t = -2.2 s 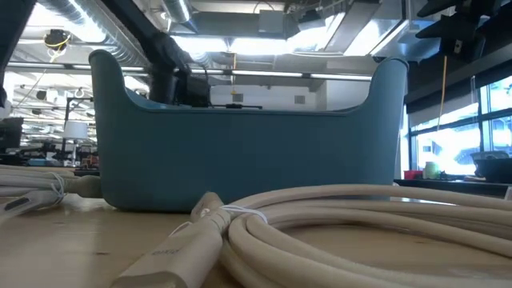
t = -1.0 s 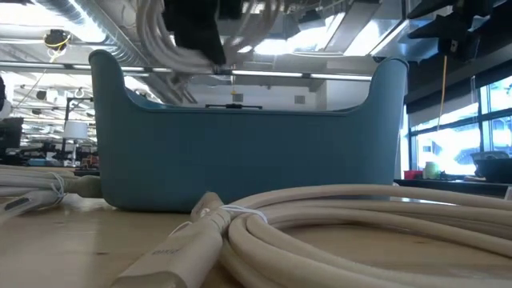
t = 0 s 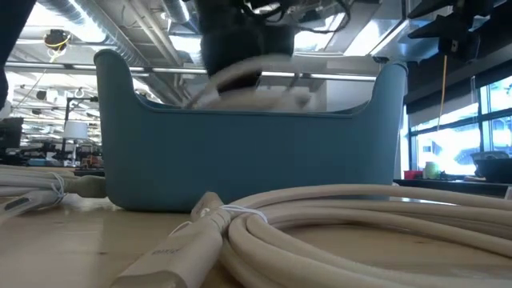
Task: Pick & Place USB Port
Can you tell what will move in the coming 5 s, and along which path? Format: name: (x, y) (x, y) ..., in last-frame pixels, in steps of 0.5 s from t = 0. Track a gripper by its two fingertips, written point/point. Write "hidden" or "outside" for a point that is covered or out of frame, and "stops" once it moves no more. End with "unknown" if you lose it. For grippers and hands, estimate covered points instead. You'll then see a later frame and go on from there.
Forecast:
coiled white USB cable: (32, 189) (32, 189) (32, 189) (32, 189) (32, 189) (32, 189) (32, 189) (28, 168) (23, 142) (32, 82) hidden
robot's left gripper: (252, 134)/(252, 133) (252, 162)/(251, 163) (267, 162)/(265, 167) (269, 82)/(266, 75) (164, 55)/(156, 46) (48, 128)/(25, 116) (20, 170)/outside outside (9, 158)/(6, 157) (49, 95)/(47, 94) outside
robot's right gripper: (410, 19)/(410, 38) (411, 21)/(410, 39) (412, 21)/(411, 39) (413, 21)/(412, 39) (419, 23)/(418, 42) (419, 22)/(418, 42) (418, 23)/(417, 42) (414, 25)/(414, 43) stops

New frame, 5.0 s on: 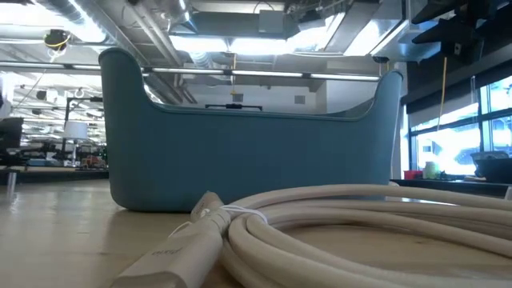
teal plastic basket: (250, 147) (250, 147) (250, 145) (250, 132) (255, 139) (260, 148) stops
coiled white USB cable: hidden (230, 54) (242, 86) hidden hidden hidden hidden hidden hidden hidden hidden
robot's left gripper: outside (232, 74)/(232, 73) (249, 129)/(249, 128) (245, 165)/(245, 165) (254, 153)/(256, 150) (277, 92)/(279, 84) outside (126, 3)/outside (143, 7)/(143, 4) (161, 47)/(162, 46) (164, 73)/(165, 67)
robot's right gripper: (414, 25)/(414, 43) (414, 25)/(414, 43) (415, 28)/(415, 46) (414, 28)/(415, 46) (415, 28)/(415, 46) (415, 28)/(415, 46) (415, 31)/(415, 49) (406, 40)/(408, 55) (391, 64)/(397, 75) (371, 89)/(379, 93) (390, 142)/(399, 142)

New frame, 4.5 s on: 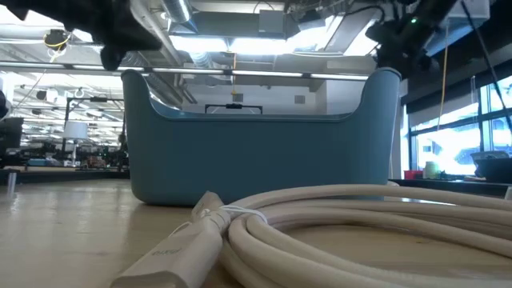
coiled white USB cable: (370, 186) (370, 186) (370, 186) (370, 186) (370, 186) (367, 133) (364, 45) (319, 20) (282, 44) hidden hidden
robot's left gripper: (161, 47)/(162, 46) (164, 73)/(165, 67) stops
robot's right gripper: (371, 89)/(379, 93) (390, 142)/(399, 142) (375, 158)/(386, 159) (368, 165)/(388, 166) (374, 195)/(390, 193) (393, 190)/(395, 190) (387, 99)/(389, 100) (312, 30)/(312, 34) (277, 87)/(278, 89) (280, 116)/(281, 116) (281, 154)/(282, 154)

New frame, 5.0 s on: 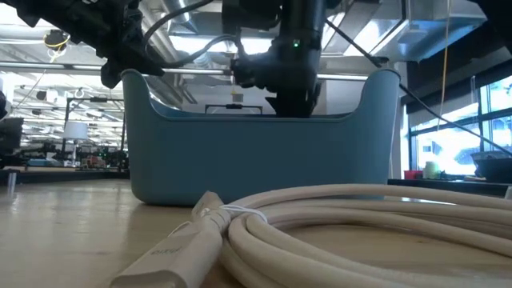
coiled white USB cable: hidden hidden hidden hidden hidden hidden hidden hidden (369, 48) (285, 76) (282, 94)
robot's right gripper: (281, 154)/(282, 154) (273, 133)/(280, 133) (362, 48)/(366, 55) outside outside outside outside outside (310, 16)/(311, 19) (260, 38)/(261, 42) (252, 117)/(254, 120)

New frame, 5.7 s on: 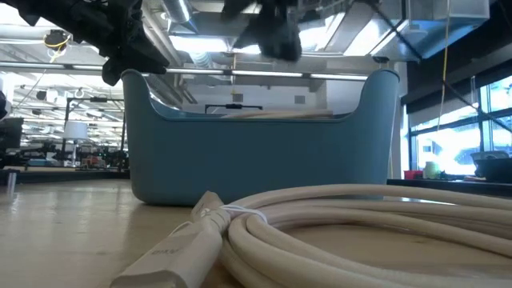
teal plastic basket: (261, 149) (261, 149) (261, 149) (261, 149) (261, 149) (261, 149) (261, 149) (258, 134) (251, 139) (245, 143) (243, 144)
coiled white USB cable: (277, 119) (277, 119) (277, 119) (277, 119) (277, 119) (277, 119) (277, 119) (276, 107) stops
coiled white USB cable: (344, 242) (344, 242) (344, 242) (344, 242) (344, 242) (344, 242) (344, 242) (344, 242) (324, 242) (304, 242) (300, 242)
robot's left gripper: (166, 71)/(168, 66) (166, 70)/(168, 65) (165, 64)/(167, 58) (164, 57)/(166, 51) (164, 53)/(163, 47) stops
robot's right gripper: (223, 22)/(233, 52) outside outside outside (452, 20)/(476, 48) (409, 126)/(437, 147) (408, 157)/(440, 180) (436, 215)/(458, 224) (425, 105)/(444, 120) (479, 70)/outside (403, 148)/(475, 194)

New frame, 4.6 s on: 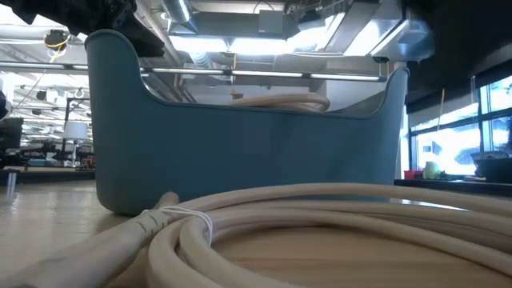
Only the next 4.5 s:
teal plastic basket: (243, 144) (243, 144) (243, 144) (243, 144) (243, 144) (242, 143) (233, 145) (227, 147) stops
coiled white USB cable: (276, 107) (276, 107) (276, 107) (276, 107) (275, 108) (271, 110) (253, 117) (242, 120) stops
coiled white USB cable: (300, 242) (296, 242) (309, 213) (398, 88) (270, 69) (245, 85) (239, 104) (234, 112) stops
robot's right gripper: (419, 93)/(495, 153) (415, 159)/(486, 201) outside outside (301, 24)/(302, 25) (289, 99)/(290, 100) (304, 157)/(305, 157) (283, 114)/(303, 117) (300, 64)/(316, 67) (319, 77)/(320, 77)

